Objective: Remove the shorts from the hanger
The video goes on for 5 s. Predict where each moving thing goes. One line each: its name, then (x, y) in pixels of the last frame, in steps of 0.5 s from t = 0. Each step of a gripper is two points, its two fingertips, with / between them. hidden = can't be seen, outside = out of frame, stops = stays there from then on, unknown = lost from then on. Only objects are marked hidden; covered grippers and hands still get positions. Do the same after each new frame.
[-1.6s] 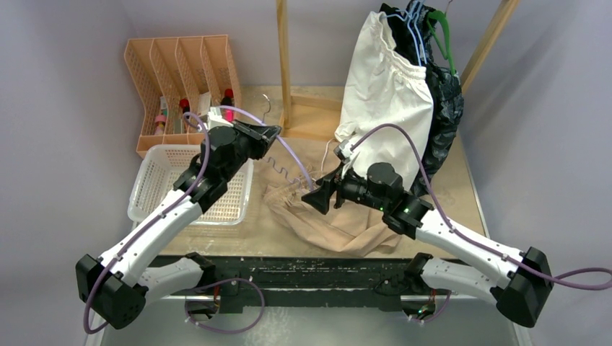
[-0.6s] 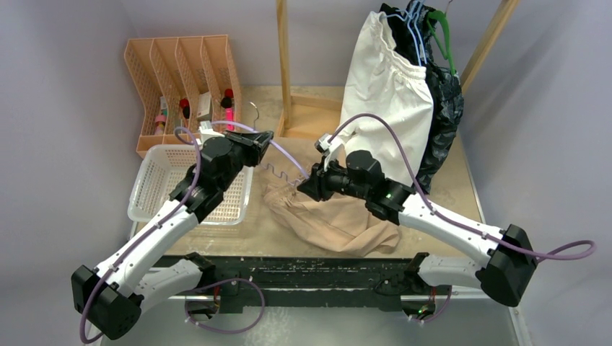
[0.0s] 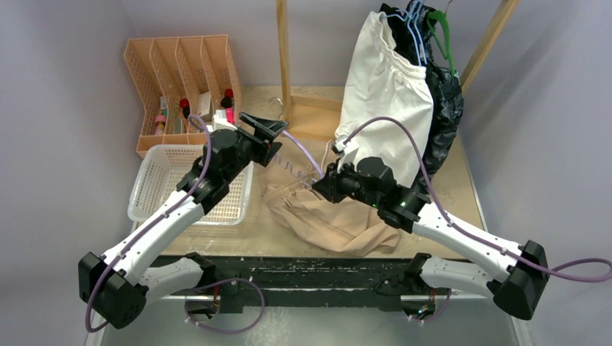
purple plastic hanger: (281, 145) (310, 114) (338, 82) (340, 45) (329, 26) (317, 17) (315, 22) (322, 37) (322, 42) stops
robot's left gripper: (280, 141)/(286, 123) (267, 147)/(283, 132) (260, 157)/(282, 144) (253, 162)/(276, 150) (249, 163)/(273, 151) (249, 164)/(272, 152) (249, 165)/(272, 153) (250, 166)/(274, 155) (283, 180)/(311, 181) (295, 188)/(320, 197) (309, 198)/(310, 198)
robot's right gripper: (313, 185)/(314, 184) (347, 178)/(349, 177) (356, 142)/(359, 141) (351, 99)/(353, 98) (339, 76)/(342, 76) (329, 73)/(331, 72) (325, 78)/(330, 77) (325, 119)/(347, 113) (341, 185)/(360, 187) (353, 187)/(370, 192) (357, 188)/(375, 194)

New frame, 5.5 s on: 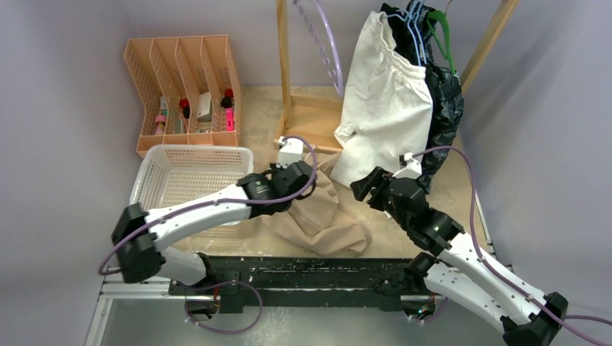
tan shorts: (314, 207) (300, 202) (303, 204) (309, 207) (311, 208) (312, 209) (315, 210) (316, 203) (297, 176) (248, 149) (192, 162)
robot's left gripper: (290, 181)/(290, 181) (271, 173)/(272, 173) (288, 183)/(289, 183) (286, 204)/(308, 204) (283, 197)/(308, 196) (303, 188)/(328, 190) (300, 205)/(324, 212) (305, 208)/(306, 208) (288, 150)/(289, 150) (237, 113)/(238, 113) (161, 138)/(161, 137)
robot's right gripper: (352, 184)/(369, 191) (318, 198)/(326, 197) (315, 220)/(317, 220) (308, 191)/(309, 191) (337, 185)/(349, 187) (354, 183)/(366, 186) (351, 186)/(364, 189) (366, 178)/(380, 183) (360, 177)/(375, 181) (344, 183)/(357, 183) (337, 183)/(351, 182)

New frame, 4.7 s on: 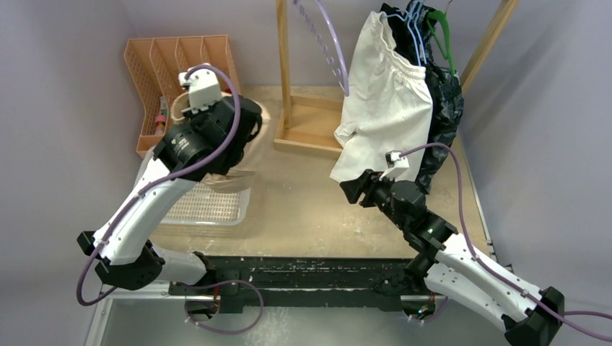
tan shorts: (223, 143) (172, 175) (173, 181) (190, 164) (199, 155) (195, 166) (198, 181) (191, 186) stops
robot's left gripper: (208, 117)/(209, 117) (153, 155)/(154, 155) (156, 165)/(157, 165) (178, 172)/(178, 171) (195, 141)/(195, 140) (170, 158)/(170, 157) (185, 172)/(185, 171) (154, 173)/(156, 170) (150, 178)/(165, 160) (173, 167)/(177, 163) (167, 161)/(181, 145)
robot's right gripper: (341, 183)/(355, 183) (336, 183)/(350, 181) (336, 182)/(351, 180) (334, 184)/(349, 182) (332, 185)/(347, 183) (323, 184)/(338, 181) (319, 180)/(334, 177) (326, 177)/(340, 175) (344, 163)/(362, 160) (350, 169)/(369, 168) (380, 137)/(404, 139)

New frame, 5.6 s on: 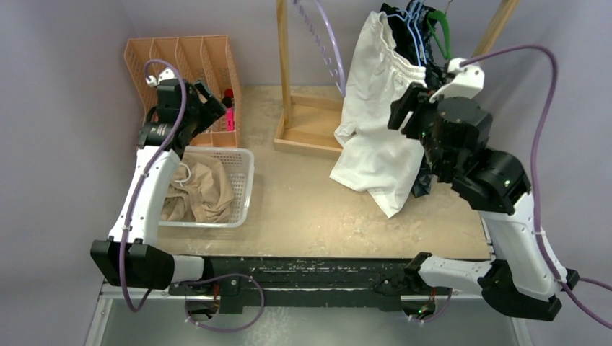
white shorts: (383, 115) (383, 115) (383, 115) (383, 115) (382, 117) (380, 117) (378, 117) (381, 122) (376, 123) (380, 120) (379, 127)
light blue hanger: (408, 30) (408, 30) (408, 30) (408, 30) (406, 30) (404, 30) (401, 30) (400, 31) (389, 32) (398, 29) (390, 43)
robot's left gripper: (204, 122)/(222, 107) (223, 146)/(242, 134) (215, 151)/(238, 143) (208, 146)/(233, 139) (205, 145)/(230, 138) (206, 145)/(231, 138) (208, 148)/(232, 140) (205, 150)/(229, 141) (205, 150)/(229, 141) (203, 148)/(226, 139) (202, 146)/(223, 135)
robot's right gripper: (395, 102)/(421, 107) (420, 85)/(447, 92) (415, 82)/(433, 85) (418, 80)/(436, 81) (412, 87)/(425, 88) (407, 86)/(420, 86) (399, 92)/(406, 91) (407, 84)/(407, 84) (394, 87)/(394, 87) (403, 75)/(403, 75) (404, 89)/(404, 89)

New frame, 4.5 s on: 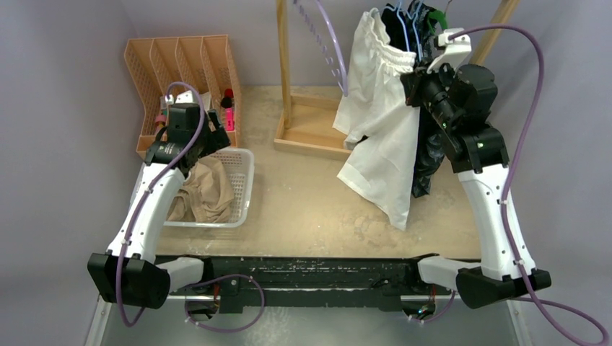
purple plastic hanger: (325, 42) (324, 42) (325, 42) (317, 43) (312, 43) (316, 44) (306, 44) (315, 44) (308, 44) stops
tan shorts: (194, 189) (194, 189) (194, 189) (194, 189) (194, 189) (194, 189) (194, 189) (194, 189) (187, 188) (179, 187) (175, 188)
white shorts: (380, 119) (379, 127) (375, 156) (357, 175) (343, 179) (340, 180) (337, 182) (337, 182) (332, 180) stops
light blue hanger: (398, 29) (390, 43) (375, 84) (348, 133) (324, 158) (316, 160) (303, 166) (300, 164) (291, 160) (293, 156) (299, 154)
white plastic basket: (192, 186) (192, 186) (192, 186) (192, 186) (192, 186) (192, 186) (192, 186) (192, 186) (186, 186) (178, 186) (175, 187)
robot's left gripper: (203, 148)/(226, 139) (201, 146)/(223, 135) (203, 146)/(225, 135) (215, 146)/(236, 136) (235, 139)/(253, 131) (272, 144)/(291, 143) (295, 143)/(313, 146) (298, 149)/(298, 149) (281, 145)/(282, 145) (288, 143)/(289, 144) (294, 138)/(294, 138)
robot's right gripper: (404, 75)/(404, 75) (404, 89)/(404, 89) (395, 144)/(395, 144) (373, 188)/(373, 188) (362, 209)/(362, 209) (356, 196)/(356, 196) (344, 196)/(344, 196) (339, 192)/(339, 192) (334, 179)/(341, 174) (346, 153)/(360, 149) (337, 167)/(349, 164)

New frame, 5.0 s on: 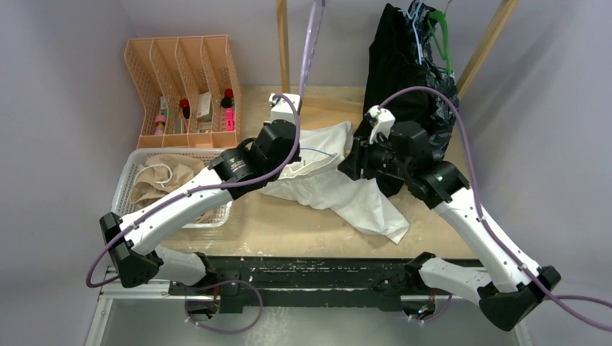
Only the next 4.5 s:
white shorts: (328, 179) (325, 181) (322, 180) (318, 180) (315, 180) (311, 179) (305, 179) (299, 180) (297, 185) (302, 186)
light blue hanger: (299, 154) (299, 155) (296, 154) (290, 152) (288, 152) (286, 153) (285, 154) (285, 156) (287, 157) (291, 159)
robot's left gripper: (293, 138)/(294, 138) (290, 140)/(291, 140) (288, 140)/(288, 140) (286, 139)/(286, 140) (287, 141)/(288, 141) (284, 141)/(285, 142) (278, 145)/(278, 146) stops
robot's right gripper: (338, 167)/(350, 163) (326, 162)/(340, 162) (346, 159)/(347, 159) (314, 162)/(329, 161) (312, 150)/(329, 151) (324, 153)/(327, 154) (341, 148)/(341, 148) (345, 149)/(345, 149) (349, 157)/(349, 157) (351, 173)/(361, 172)

